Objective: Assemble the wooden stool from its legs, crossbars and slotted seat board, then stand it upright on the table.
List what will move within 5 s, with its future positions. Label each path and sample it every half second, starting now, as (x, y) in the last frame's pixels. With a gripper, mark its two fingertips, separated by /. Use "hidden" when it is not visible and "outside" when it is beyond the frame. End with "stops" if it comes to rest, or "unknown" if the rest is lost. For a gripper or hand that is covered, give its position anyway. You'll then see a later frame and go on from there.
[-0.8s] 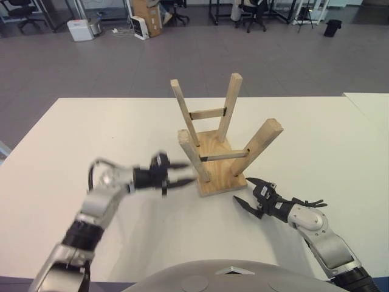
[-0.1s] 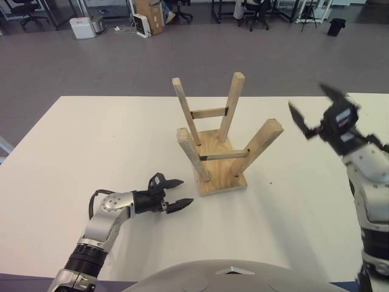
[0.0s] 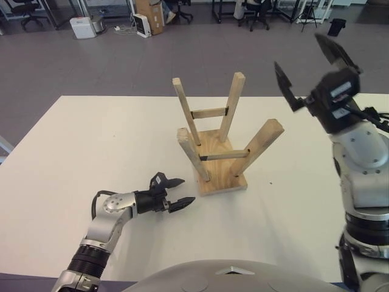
wooden stool: (221, 141) (221, 141) (221, 141) (222, 140) (223, 139) (221, 139) (216, 141) (223, 143) (233, 145) (232, 145) (224, 141)
left gripper: (185, 181)/(196, 198) (183, 169)/(194, 186) (172, 113)/(180, 123) (177, 98)/(186, 105) (195, 110)/(205, 117) (202, 108)/(215, 116) (195, 83)/(212, 93) (207, 87)/(223, 88) (238, 105)/(254, 104) outside (158, 107)/(167, 109)
right gripper: (315, 33)/(275, 61) (225, 120)/(210, 142) (248, 91)/(225, 115) (258, 87)/(233, 110) (259, 100)/(236, 119) (261, 102)/(240, 116) (267, 86)/(245, 94) (273, 80)/(253, 85) (307, 74)/(283, 77) (325, 110)/(300, 115) (274, 158)/(258, 167)

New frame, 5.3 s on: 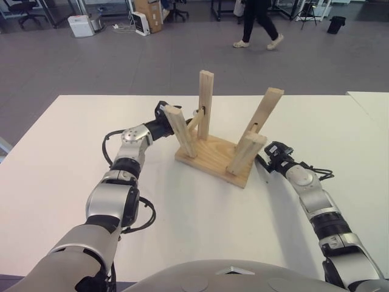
wooden stool: (218, 139) (219, 144) (219, 145) (222, 144) (227, 142) (224, 146) (217, 154) (209, 162) (210, 147) (215, 109) (218, 105)
left gripper: (182, 107)/(194, 119) (168, 126)/(179, 141) (159, 156)/(171, 171) (160, 156)/(173, 170) (163, 146)/(177, 160) (164, 150)/(177, 163) (165, 164)/(174, 176) (166, 177)/(171, 189) (163, 149)/(166, 150) (177, 99)/(181, 92) (174, 89)/(179, 76)
right gripper: (266, 148)/(254, 153) (265, 150)/(251, 160) (267, 163)/(254, 177) (278, 159)/(264, 173) (291, 151)/(275, 162) (284, 156)/(269, 168) (264, 171)/(254, 183) (244, 186)/(238, 199) (251, 181)/(247, 188) (259, 115)/(260, 106) (271, 100)/(270, 85)

